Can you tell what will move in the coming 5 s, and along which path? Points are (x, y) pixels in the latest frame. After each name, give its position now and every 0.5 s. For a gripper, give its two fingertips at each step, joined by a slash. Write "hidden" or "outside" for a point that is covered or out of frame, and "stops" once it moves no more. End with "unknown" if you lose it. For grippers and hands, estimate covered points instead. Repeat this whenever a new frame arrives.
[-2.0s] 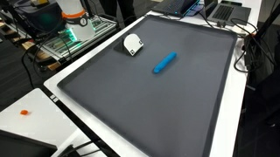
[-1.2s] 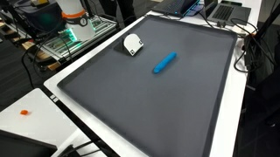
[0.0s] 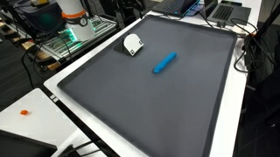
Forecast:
white dough scraper: (133, 44) (133, 44) (133, 44) (133, 44) (133, 44) (134, 44) (135, 44) (137, 44) (142, 37) (153, 27) (161, 23)
gripper: (125, 19)/(141, 18) (123, 29)/(138, 31) (123, 37)/(138, 39) (125, 40)/(139, 42) (128, 40)/(142, 42) (131, 42)/(142, 44) (136, 45)/(138, 45) (139, 45)/(139, 45) (143, 40)/(144, 40) (152, 26)/(153, 26) (160, 24)/(160, 24)

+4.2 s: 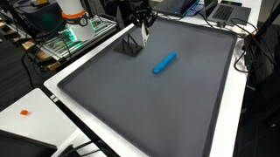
white dough scraper: (145, 33) (158, 23) (161, 23) (164, 23) (166, 23) (170, 31) (173, 38) (176, 45) (177, 49) (178, 51) (177, 52)
gripper: (146, 34)/(147, 34) (156, 24)/(157, 24) (161, 25)/(161, 25) (162, 27)/(162, 26) (164, 26)/(164, 25) (170, 31)/(171, 31) (173, 42)/(173, 41) (174, 48)/(174, 48) (175, 52)/(175, 51) (175, 54)/(176, 54) (174, 55)/(174, 55)

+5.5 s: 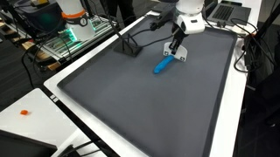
white dough scraper: (175, 52) (174, 49) (177, 46) (177, 47) (173, 51) (171, 53) (170, 54) (170, 54) (171, 53) (171, 52) (173, 50)
gripper: (173, 54)/(173, 53) (172, 51)/(172, 50) (174, 49)/(175, 48) (175, 50)/(175, 49) (171, 54)/(171, 53) (169, 55)/(169, 55) (167, 56)/(168, 56) (167, 57)/(167, 57) (168, 55)/(168, 55) (168, 55)/(169, 54) (171, 53)/(171, 52)

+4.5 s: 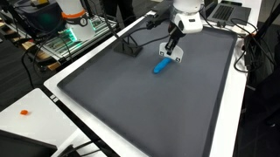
white dough scraper: (171, 52) (173, 50) (169, 53) (167, 55) (165, 57) (165, 57) (165, 57) (163, 56) stops
gripper: (169, 55)/(169, 54) (170, 53)/(171, 52) (166, 56)/(166, 56) (164, 58)/(164, 57) (163, 59)/(163, 58) (162, 60)/(163, 59) (162, 59)/(163, 59) (161, 58)/(161, 58) (161, 57)/(162, 57) (162, 56)/(162, 56) (159, 58)/(159, 58)

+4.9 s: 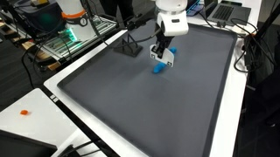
white dough scraper: (162, 55) (160, 57) (159, 59) (159, 58) (160, 58) (159, 53) (159, 47) (158, 41) (153, 34) (144, 32) (137, 34)
gripper: (159, 58)/(160, 57) (158, 60)/(158, 60) (157, 61)/(157, 60) (157, 61)/(157, 61) (158, 60)/(158, 59) (158, 59)/(159, 59) (158, 52)/(158, 51) (156, 43)/(157, 43) (151, 33)/(151, 33) (142, 30)/(143, 30) (137, 32)/(137, 31)

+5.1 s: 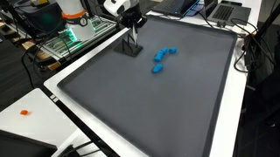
white dough scraper: (135, 35) (133, 37) (135, 41) (134, 42) (134, 44) (134, 45) stops
gripper: (135, 32)/(136, 32) (135, 36)/(135, 36) (136, 39)/(137, 39) (136, 41)/(137, 41) (136, 44)/(136, 44) (136, 45)/(137, 45) (136, 45)/(137, 45) (137, 46)/(137, 46) (137, 46)/(138, 46) (136, 46)/(138, 46) (131, 45)/(141, 47)

